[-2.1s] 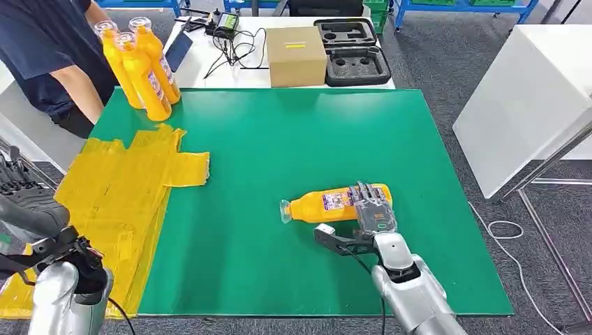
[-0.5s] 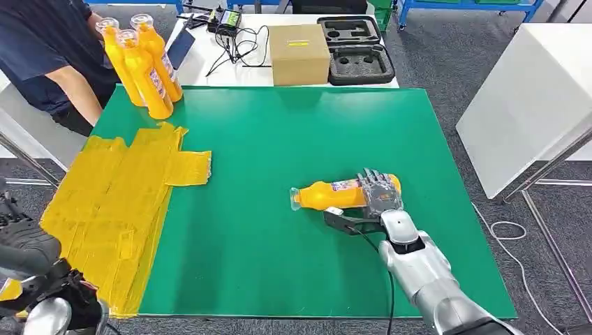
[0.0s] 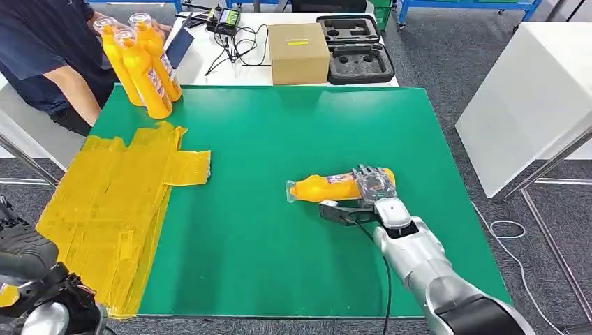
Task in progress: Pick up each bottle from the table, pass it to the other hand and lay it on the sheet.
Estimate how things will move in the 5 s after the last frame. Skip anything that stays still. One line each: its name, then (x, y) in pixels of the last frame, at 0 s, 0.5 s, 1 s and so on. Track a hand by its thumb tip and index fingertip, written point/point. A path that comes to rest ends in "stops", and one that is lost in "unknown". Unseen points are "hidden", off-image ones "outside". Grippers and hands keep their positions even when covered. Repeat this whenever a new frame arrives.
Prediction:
orange juice bottle: (343, 186) (342, 184) (337, 187) (327, 184) (307, 169) (287, 154) (267, 139) (193, 146) (163, 169) (124, 200) (117, 212)
left robot hand: (0, 261)/(0, 209) (0, 259)/(0, 209) (0, 259)/(0, 205) (2, 268)/(10, 192) (40, 258)/(34, 189) (79, 248)/(58, 187) (117, 238)/(81, 185) (122, 233)/(90, 181) (123, 227)/(88, 177) (120, 220)/(77, 166) (116, 226)/(71, 172)
right robot hand: (358, 199)/(354, 169) (357, 197)/(352, 169) (352, 199)/(346, 171) (351, 200)/(342, 165) (331, 189)/(326, 149) (310, 178)/(310, 134) (290, 167)/(294, 118) (235, 174)/(232, 120) (211, 193)/(203, 143) (178, 221)/(166, 172) (172, 231)/(157, 181)

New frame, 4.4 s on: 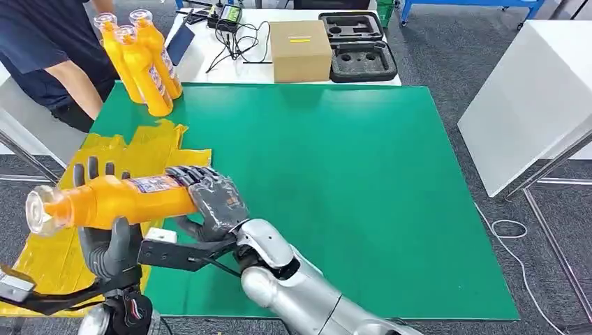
orange juice bottle: (125, 198) (118, 210) (111, 222) (102, 231) (89, 237) (79, 245) (70, 253) (78, 242) (110, 203) (142, 163) (177, 165)
left robot hand: (121, 218)/(79, 165) (117, 225)/(73, 171) (113, 231)/(67, 177) (107, 237)/(60, 182) (95, 242)/(51, 190) (74, 252)/(34, 215) (53, 267)/(17, 229) (62, 261)/(32, 221) (114, 224)/(94, 178) (166, 188)/(155, 136) (200, 183)/(200, 141)
right robot hand: (179, 219)/(167, 170) (173, 229)/(159, 180) (167, 239)/(150, 189) (159, 246)/(139, 196) (146, 252)/(124, 199) (140, 262)/(116, 205) (161, 288)/(156, 212) (205, 296)/(213, 207) (282, 276)/(295, 184) (360, 256)/(376, 162) (380, 256)/(402, 160)

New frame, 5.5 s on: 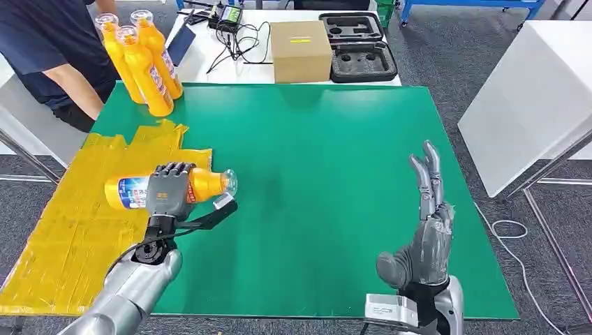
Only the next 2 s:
orange juice bottle: (167, 189) (179, 186) (190, 183) (187, 193) (185, 201)
left robot hand: (192, 199)/(190, 165) (199, 208)/(193, 167) (205, 217)/(196, 170) (194, 202)/(184, 152) (185, 190)/(174, 138)
right robot hand: (383, 256)/(412, 155) (388, 258)/(425, 153) (392, 260)/(439, 151) (394, 258)/(447, 150) (395, 256)/(452, 149)

